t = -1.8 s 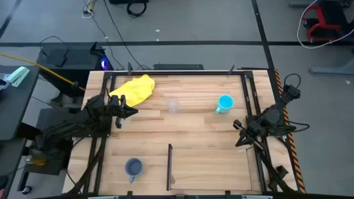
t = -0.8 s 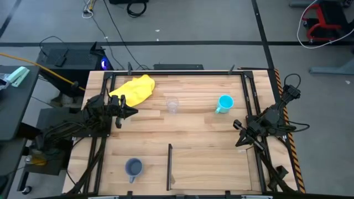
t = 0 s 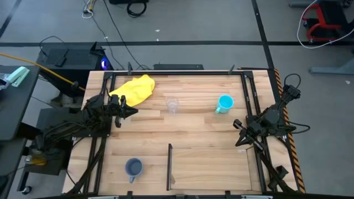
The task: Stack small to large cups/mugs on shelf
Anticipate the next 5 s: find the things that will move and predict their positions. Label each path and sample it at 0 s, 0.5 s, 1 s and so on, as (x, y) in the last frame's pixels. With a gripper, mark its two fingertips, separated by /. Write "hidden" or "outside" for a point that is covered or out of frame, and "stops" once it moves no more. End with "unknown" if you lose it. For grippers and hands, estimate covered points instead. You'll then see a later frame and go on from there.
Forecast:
robot's left gripper: (138, 110)/(138, 111) (135, 99)/(135, 100) (133, 95)/(132, 95) (132, 94)/(132, 94) (132, 94)/(132, 94) (132, 94)/(132, 94) (133, 94)/(133, 95) (135, 96)/(134, 97) stops
robot's right gripper: (235, 146)/(235, 145) (239, 140)/(239, 139) (261, 118)/(260, 117) (261, 84)/(260, 84) (246, 71)/(247, 70) (217, 70)/(217, 70) (192, 73)/(192, 72) (180, 91)/(180, 91) (178, 97)/(180, 96) (177, 99)/(180, 98) (176, 102)/(178, 100)

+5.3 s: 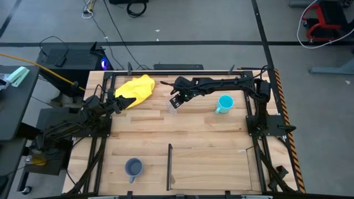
clear plastic cup: (173, 105) (173, 106) (174, 107) (177, 107) (193, 104) (214, 108) (216, 135) (218, 152) hidden hidden hidden
robot's right gripper: (176, 101)/(178, 99) (175, 102)/(178, 100) (176, 103)/(177, 102) (180, 103)/(180, 103) (200, 96)/(200, 96) (223, 105)/(224, 105) (220, 134)/(220, 134) (234, 155)/(234, 155) (242, 162)/(242, 162) (240, 163)/(240, 163) (239, 163)/(239, 163)

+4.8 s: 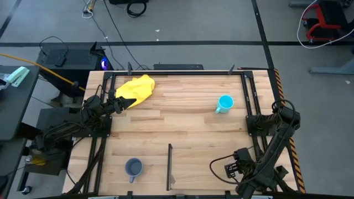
clear plastic cup: hidden (217, 165) (197, 157) (194, 165) (193, 169) stops
robot's right gripper: (240, 163)/(240, 163) (221, 159)/(221, 159) (202, 148)/(202, 148) (193, 156)/(193, 156) (197, 160)/(197, 160) (197, 163)/(197, 163) (195, 164)/(195, 164) (194, 164)/(196, 163) (194, 165)/(197, 164) (198, 162)/(201, 161) (214, 177)/(215, 176)

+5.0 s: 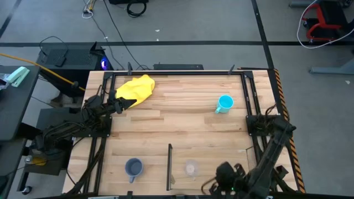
robot's right gripper: (214, 177)/(215, 176) (199, 178)/(199, 178) (198, 181)/(198, 181) (196, 179)/(196, 179) (195, 180)/(195, 180) (201, 175)/(201, 175) (215, 126)/(216, 126) (228, 90)/(229, 90) (241, 99)/(243, 99) (232, 100)/(234, 100) (231, 98)/(234, 97)

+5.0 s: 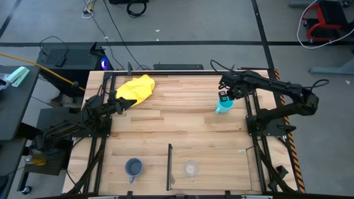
turquoise mug: (225, 104) (225, 104) (225, 104) (225, 104) (225, 103) (226, 102) (220, 127) (223, 155) (221, 163) (218, 170) (216, 171)
robot's right gripper: (231, 98)/(234, 97) (231, 98)/(233, 97) (230, 99)/(232, 97) (229, 100)/(231, 99) (230, 99)/(230, 99) (231, 96)/(231, 96) (225, 117)/(225, 117) (227, 143)/(227, 143) (220, 158)/(220, 158) (221, 161)/(221, 161) (218, 160)/(218, 160)

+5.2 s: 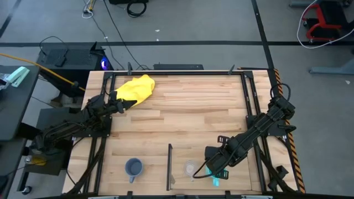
robot's left gripper: (137, 101)/(137, 101) (137, 101)/(137, 101) (137, 101)/(137, 101) (137, 101)/(137, 101) (137, 101)/(137, 101) (129, 95)/(128, 95) (90, 85)/(90, 85) (112, 96)/(112, 96) (114, 96)/(114, 96) (150, 88)/(151, 88) (139, 127)/(139, 127)
robot's right gripper: (218, 161)/(218, 161) (218, 162)/(218, 162) (217, 163)/(217, 162) (217, 162)/(217, 161) (217, 161)/(217, 159) (216, 150)/(216, 149) (218, 129)/(218, 127) stops

